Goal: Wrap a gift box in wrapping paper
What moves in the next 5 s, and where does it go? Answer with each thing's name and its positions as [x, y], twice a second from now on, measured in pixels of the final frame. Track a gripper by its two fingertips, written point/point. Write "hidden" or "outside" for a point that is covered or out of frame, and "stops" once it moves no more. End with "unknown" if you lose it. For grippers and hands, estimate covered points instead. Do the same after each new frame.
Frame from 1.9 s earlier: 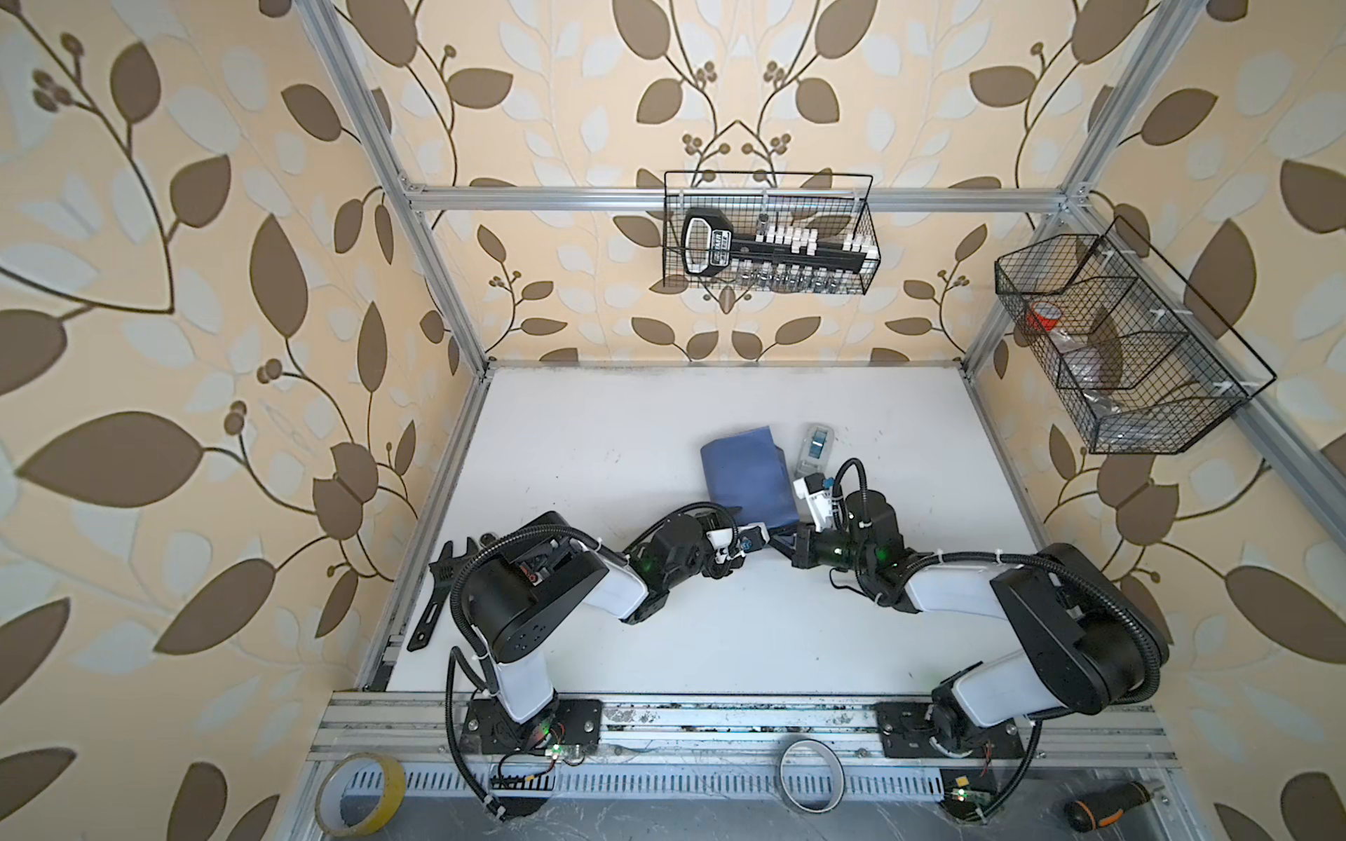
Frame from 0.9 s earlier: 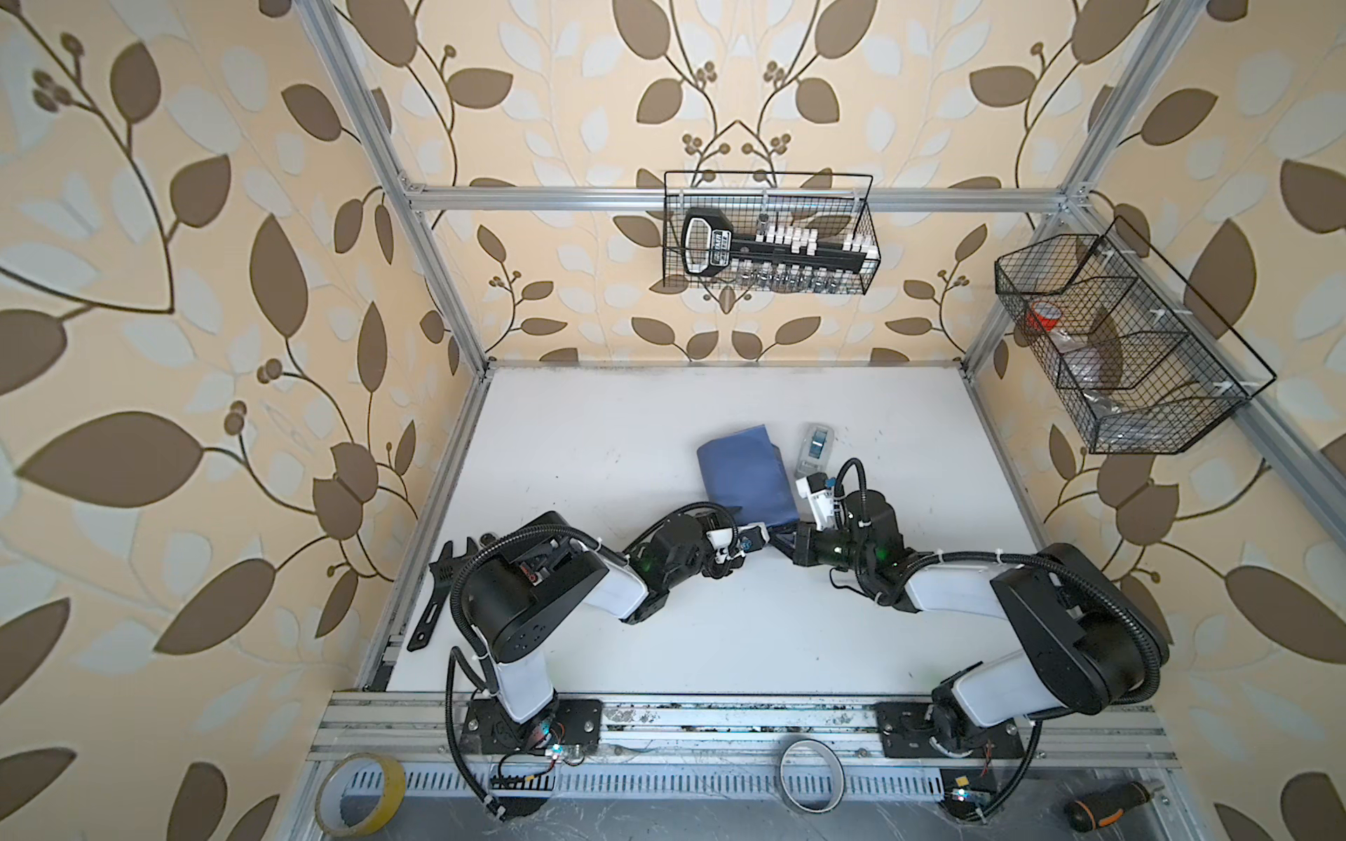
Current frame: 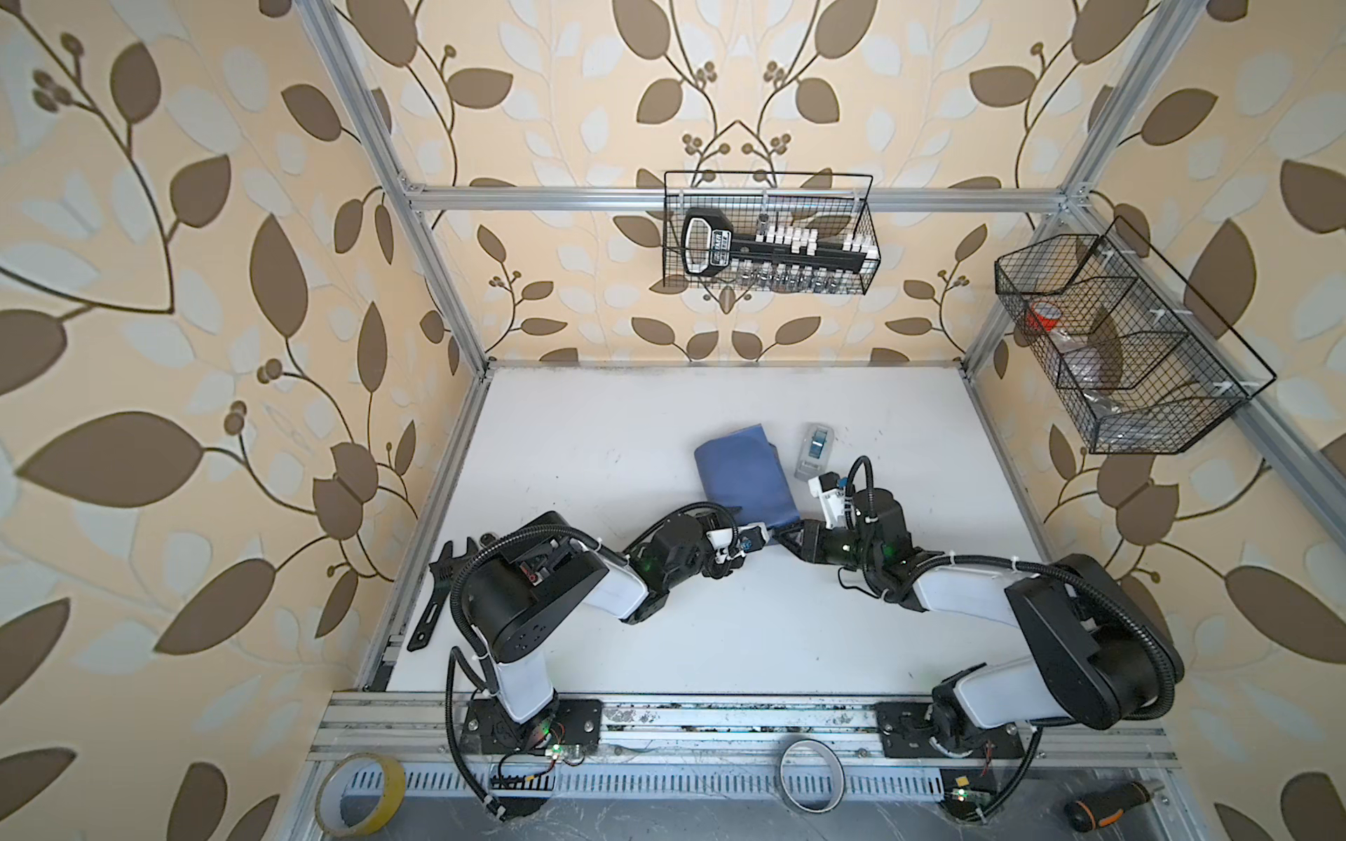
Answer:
robot's left gripper: [739, 512]/[749, 541] [739, 512]/[749, 541] [739, 512]/[749, 541] [739, 512]/[749, 541] [739, 512]/[749, 541] [739, 512]/[749, 541] [739, 512]/[749, 541] [739, 512]/[749, 541] [733, 501]/[753, 545] [673, 485]/[711, 479] [706, 497]/[738, 478]
robot's right gripper: [774, 533]/[782, 535] [772, 543]/[776, 543] [766, 531]/[769, 531] [763, 522]/[765, 522] [762, 517]/[765, 517] [773, 537]/[777, 536] [767, 538]/[769, 538] [769, 540]/[771, 540] [794, 527]/[804, 525] [764, 463]/[796, 469] [743, 471]/[768, 480]

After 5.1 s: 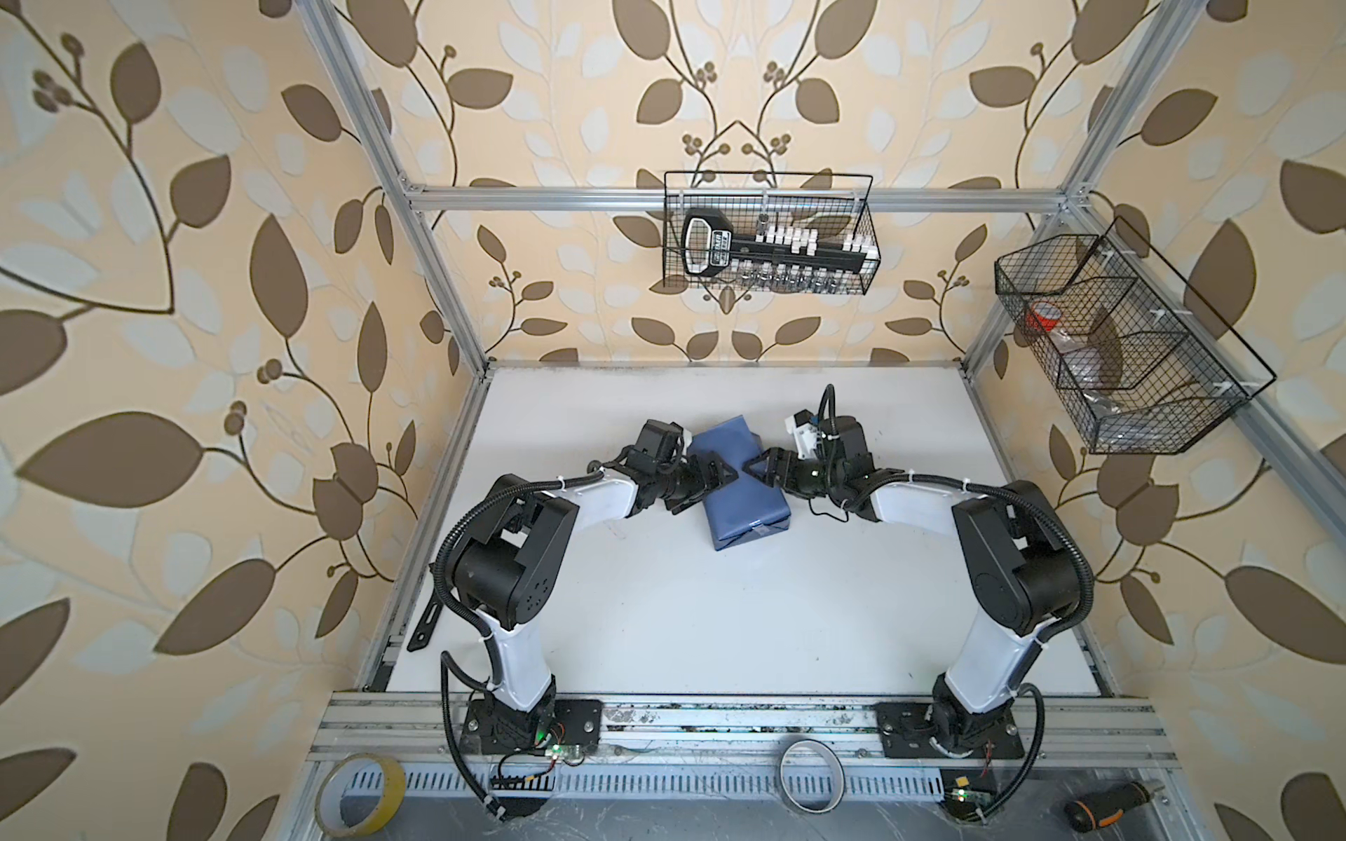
gift box in blue wrapping paper: [738, 484] [732, 467] [734, 452] [736, 460] [732, 479] [734, 490] stops
robot's left gripper: [706, 494]/[738, 475] [703, 474]/[734, 454] [702, 453]/[733, 433] [701, 452]/[728, 437] [696, 479]/[722, 469] [692, 487]/[720, 482] [683, 468]/[707, 466] [685, 469]/[705, 469] [684, 472]/[705, 473] [698, 469]/[705, 471] [701, 465]/[703, 466]
robot's right gripper: [744, 466]/[767, 476] [748, 449]/[766, 458] [750, 436]/[767, 441] [752, 459]/[769, 461] [749, 473]/[766, 475] [755, 483]/[770, 484] [755, 482]/[770, 483] [759, 472]/[784, 470] stops

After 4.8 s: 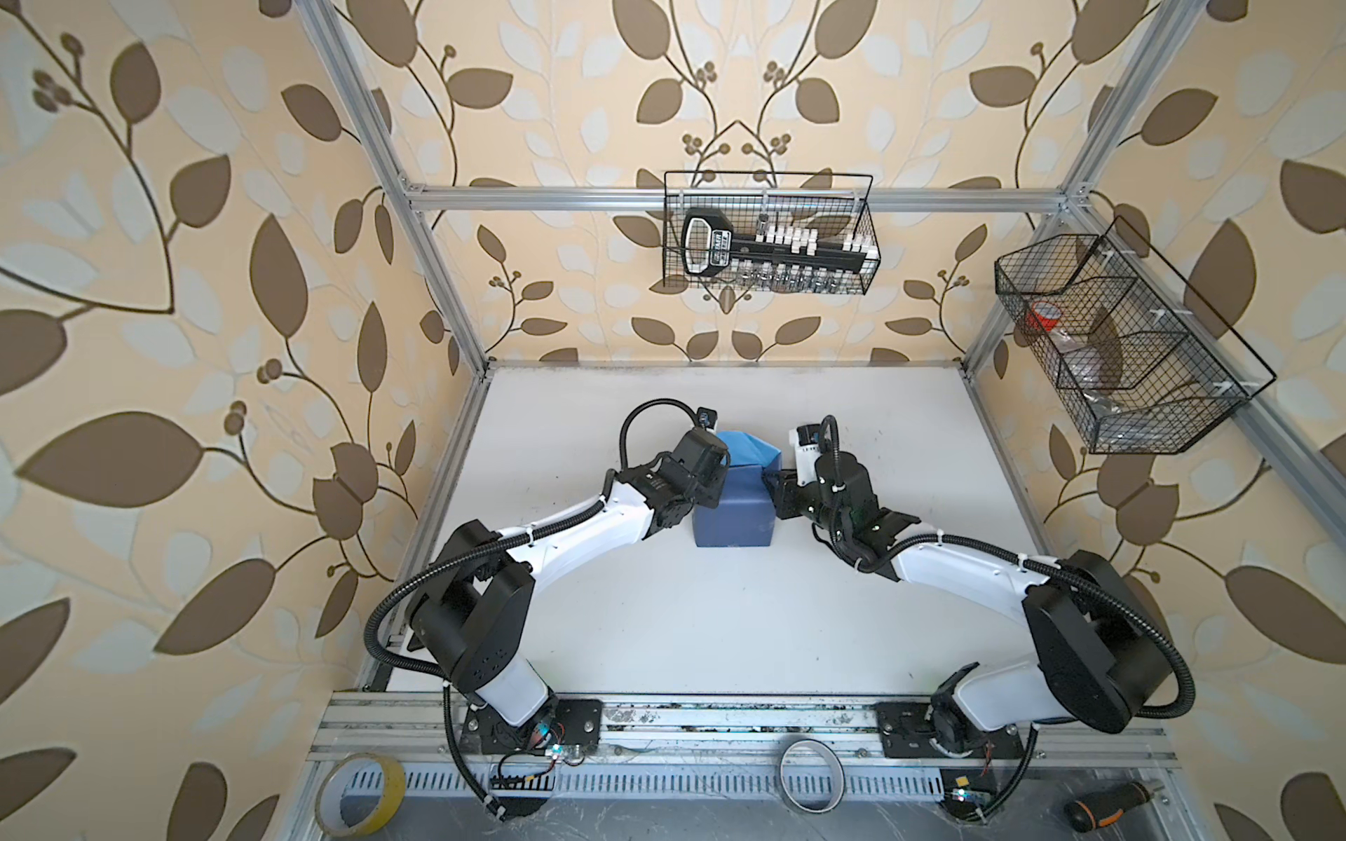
robot's left gripper: [699, 469]/[703, 470] [704, 465]/[706, 465] [705, 464]/[706, 465] [704, 465]/[706, 465] [705, 465]/[706, 465] [705, 466]/[706, 467] [703, 466]/[709, 468] [696, 460]/[733, 472] [659, 466]/[685, 465] [688, 477]/[713, 476] [691, 472]/[724, 475]
robot's right gripper: [763, 476]/[776, 474] [764, 476]/[786, 473] [791, 457]/[813, 455] [774, 463]/[790, 463] [758, 470]/[774, 469] stops

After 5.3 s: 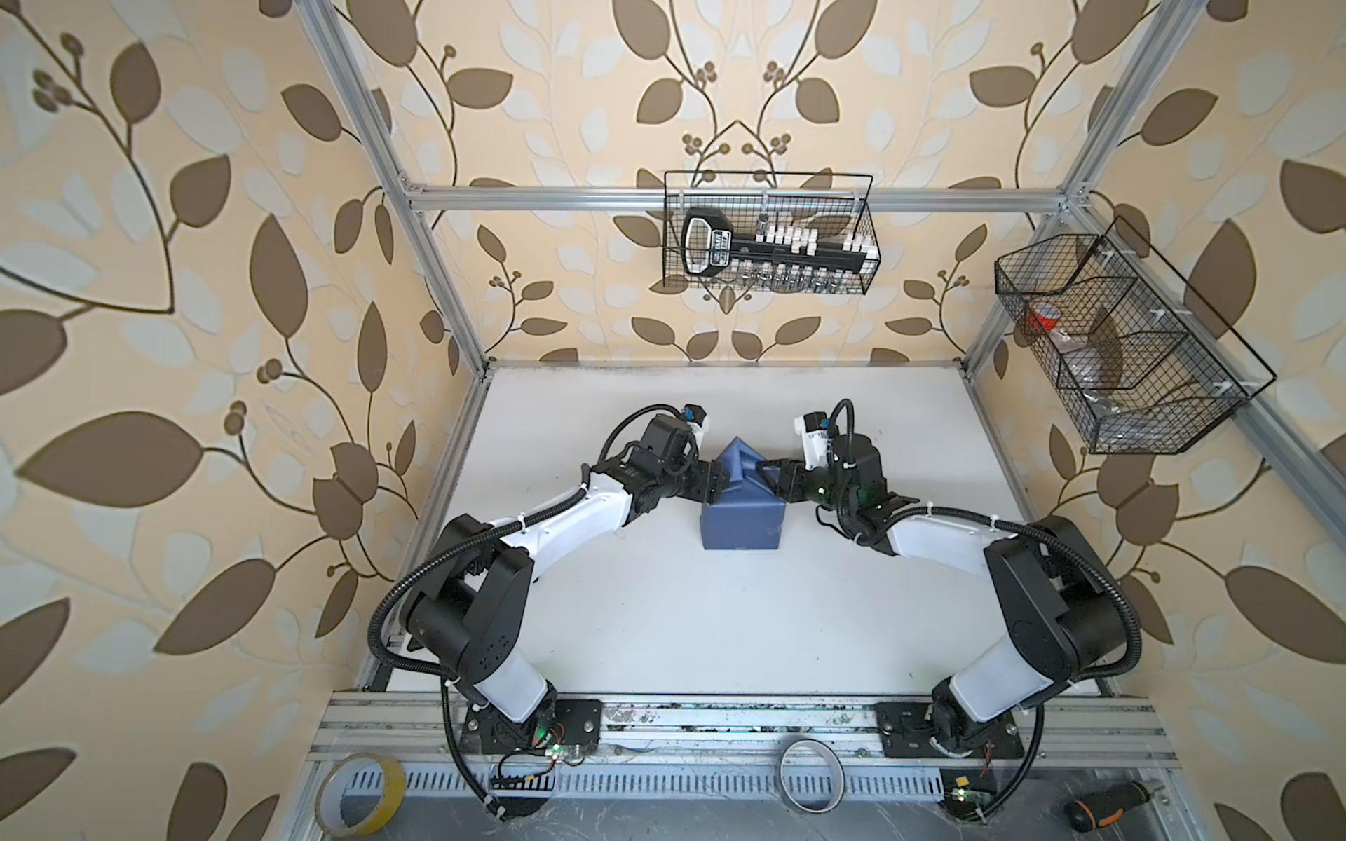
robot's left gripper: [694, 470]/[727, 478] [708, 457]/[734, 469] [729, 460]/[741, 472] [741, 470]/[742, 472] [738, 476]/[738, 477] [739, 480]/[743, 488] [738, 480]/[747, 498] [746, 480]/[755, 503] [743, 496]/[751, 520] [742, 499]/[750, 522] [731, 485]/[748, 508]

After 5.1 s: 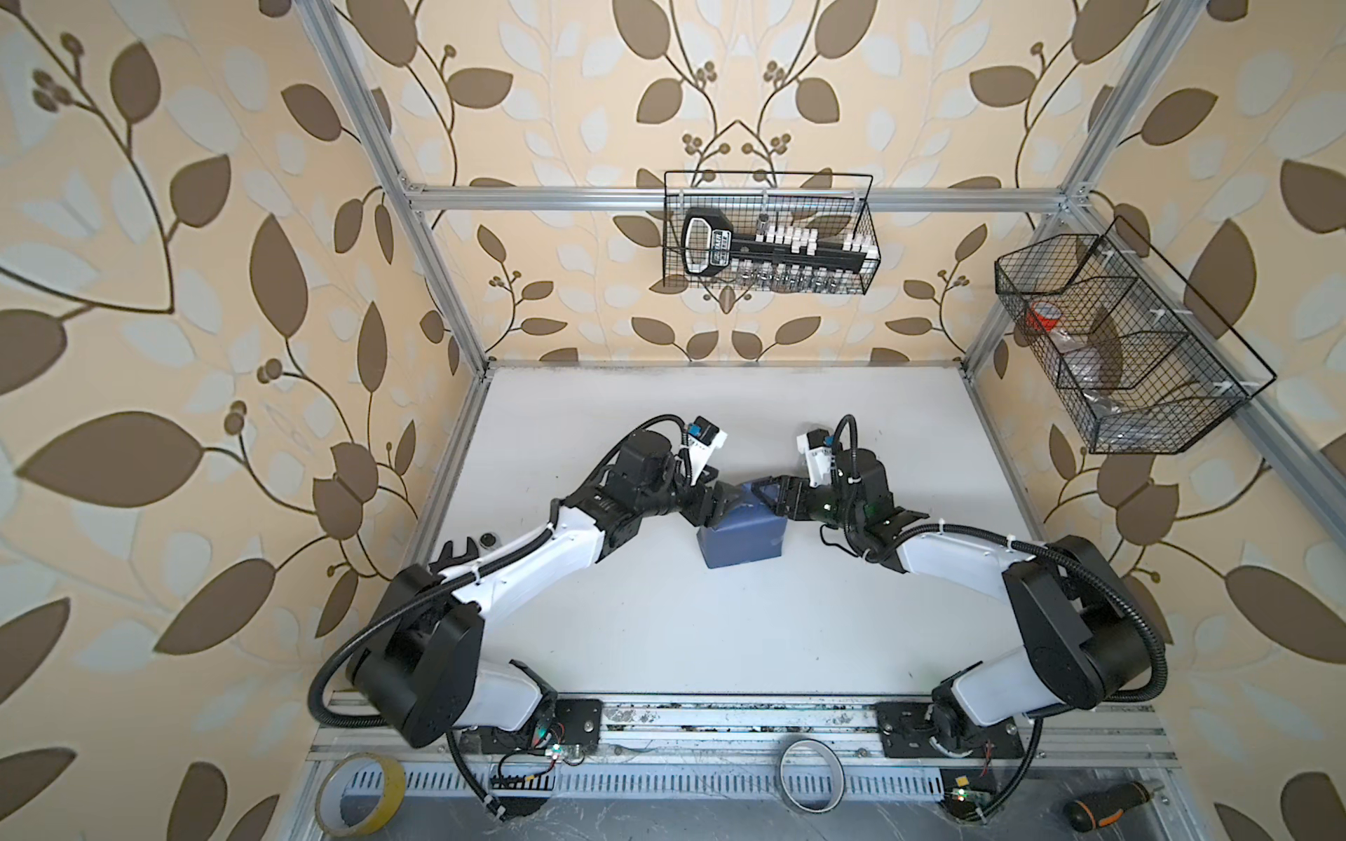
robot's left gripper: [719, 474]/[744, 494] [694, 502]/[730, 497] [702, 507]/[735, 500] stops
robot's right gripper: [754, 488]/[777, 490] [751, 491]/[774, 492] [752, 490]/[777, 493] [747, 505]/[776, 507] [750, 511]/[778, 511] [771, 485]/[798, 491] [813, 451]/[832, 464] [810, 447]/[824, 457] stops

